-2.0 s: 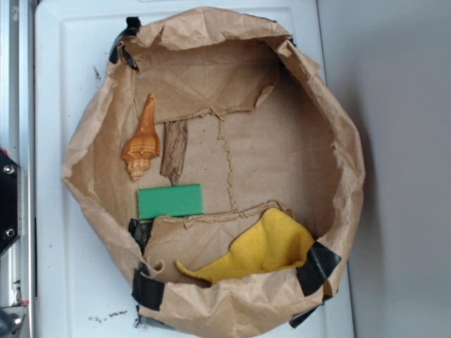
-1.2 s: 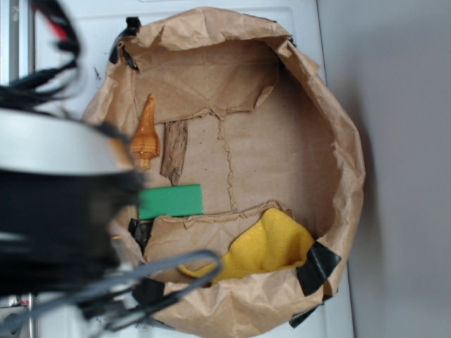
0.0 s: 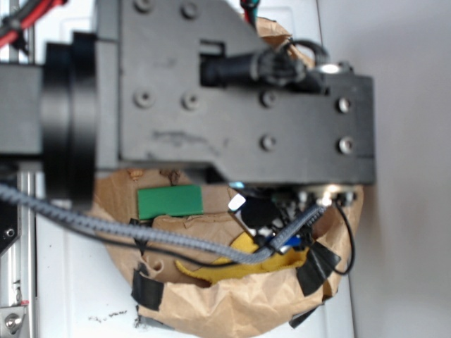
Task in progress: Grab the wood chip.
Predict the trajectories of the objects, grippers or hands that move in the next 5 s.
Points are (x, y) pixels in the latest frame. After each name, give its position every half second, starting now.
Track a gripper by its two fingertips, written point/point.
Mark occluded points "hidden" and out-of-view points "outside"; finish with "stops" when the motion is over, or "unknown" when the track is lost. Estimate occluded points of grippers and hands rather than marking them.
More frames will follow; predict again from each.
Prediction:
black robot gripper: (227, 141)/(252, 204) (233, 124)/(261, 188) (227, 126)/(254, 182) (181, 127)/(234, 164) (141, 127)/(206, 155) (139, 133)/(202, 154) (144, 137)/(211, 144) (153, 146)/(221, 140) (163, 149)/(231, 135) (158, 152)/(222, 136) (155, 151)/(217, 141)

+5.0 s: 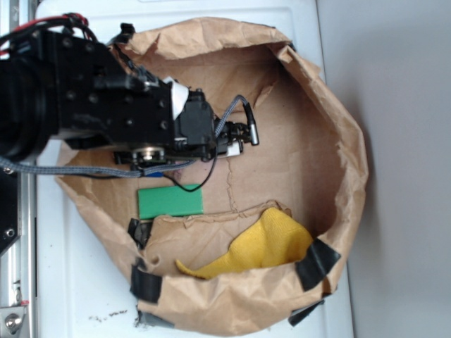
brown wood chip: (174, 151) (173, 151) (171, 150) (172, 150) (173, 150) (201, 148) (208, 148) stops
black robot gripper: (155, 151)/(217, 141) (155, 148)/(205, 142) (155, 145)/(192, 143) (158, 143)/(187, 143) (159, 143)/(187, 142) (186, 138)/(216, 143) (192, 137)/(236, 149) (175, 137)/(230, 148) (166, 148)/(230, 149) (179, 145)/(240, 141) (187, 145)/(242, 141)

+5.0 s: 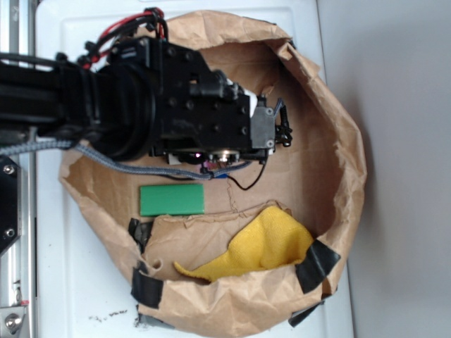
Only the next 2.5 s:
brown wood chip: (208, 148) (213, 146) (214, 144) (215, 139) (217, 126) (214, 117)
black robot gripper: (187, 145)/(242, 141) (200, 145)/(231, 143) (203, 144)/(230, 142) (202, 140)/(229, 142) (204, 125)/(231, 137) (206, 110)/(227, 131)

